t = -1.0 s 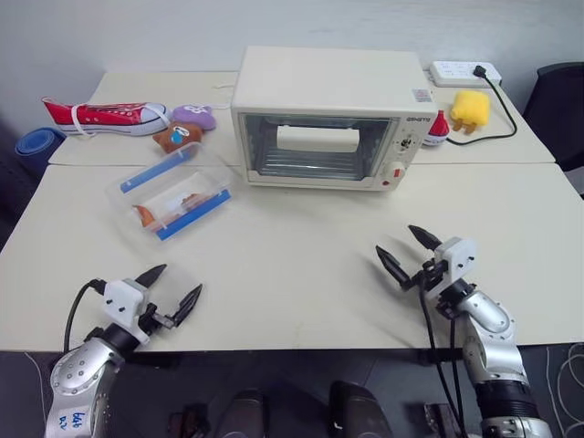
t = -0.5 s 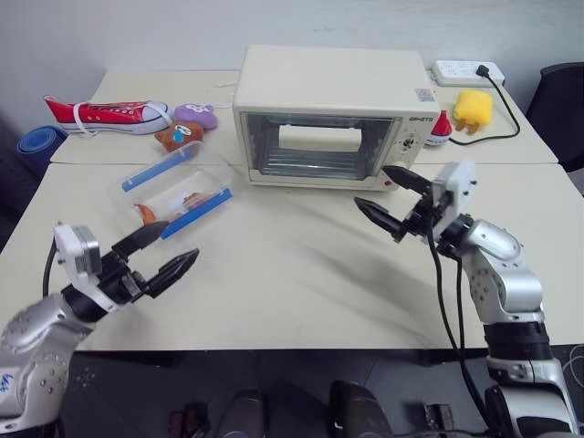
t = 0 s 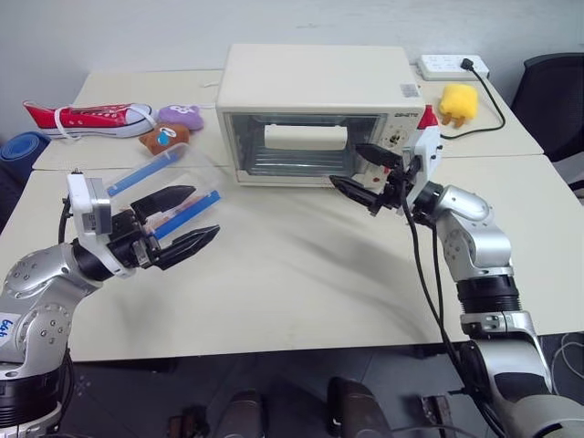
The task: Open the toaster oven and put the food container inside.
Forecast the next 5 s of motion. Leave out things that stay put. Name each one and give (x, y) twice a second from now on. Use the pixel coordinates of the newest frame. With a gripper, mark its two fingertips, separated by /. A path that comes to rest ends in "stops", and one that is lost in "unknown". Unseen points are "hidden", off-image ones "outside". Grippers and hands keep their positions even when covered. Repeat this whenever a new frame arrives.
clear food container with blue clips: (160, 192) (160, 192) (161, 191) (165, 191) (165, 191) (168, 190) (175, 189) (163, 193) (150, 196) (212, 198) (291, 199)
glass toaster oven door with white handle: (303, 149) (306, 183) (308, 190) (309, 199) (307, 216) stops
left gripper: (195, 188)/(220, 226) (197, 196)/(221, 231) (202, 144)/(212, 152) (252, 180)/(254, 184) (247, 222)/(254, 228) (173, 225)/(194, 244) (90, 237)/(93, 241) (92, 221)/(95, 225) (95, 205)/(97, 209) (162, 190)/(163, 194) (241, 177)/(243, 181)
right gripper: (355, 147)/(328, 177) (343, 195)/(322, 237) (347, 203)/(325, 245) (369, 211)/(350, 251) (415, 223)/(391, 262) (380, 197)/(357, 241) (367, 191)/(345, 240) (370, 198)/(348, 245) (372, 205)/(351, 251) (390, 214)/(366, 257) (411, 223)/(380, 262)

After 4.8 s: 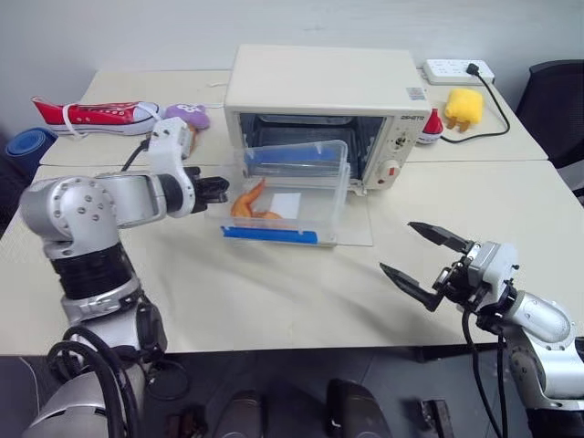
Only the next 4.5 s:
clear food container with blue clips: (281, 193) (306, 208) (308, 207) (307, 189) (304, 158) (300, 145) stops
glass toaster oven door with white handle: (307, 217) (312, 217) (314, 217) (310, 217) (303, 216) (300, 216) (300, 216) (299, 204) (302, 168) (301, 150)
left gripper: (227, 182)/(229, 186) (263, 170)/(265, 174) (223, 215)/(227, 226) (226, 216)/(231, 226) (258, 187)/(262, 192) (250, 182)/(254, 196) (210, 221)/(215, 259) (188, 205)/(202, 244) (163, 194)/(189, 223) (157, 219)/(185, 248)
right gripper: (408, 224)/(380, 264) (415, 222)/(381, 260) (361, 270)/(351, 286) (336, 255)/(335, 262) (329, 199)/(328, 203) (338, 192)/(338, 195) (363, 230)/(363, 233) (367, 222)/(367, 225) (371, 197)/(368, 207) (374, 222)/(368, 242)

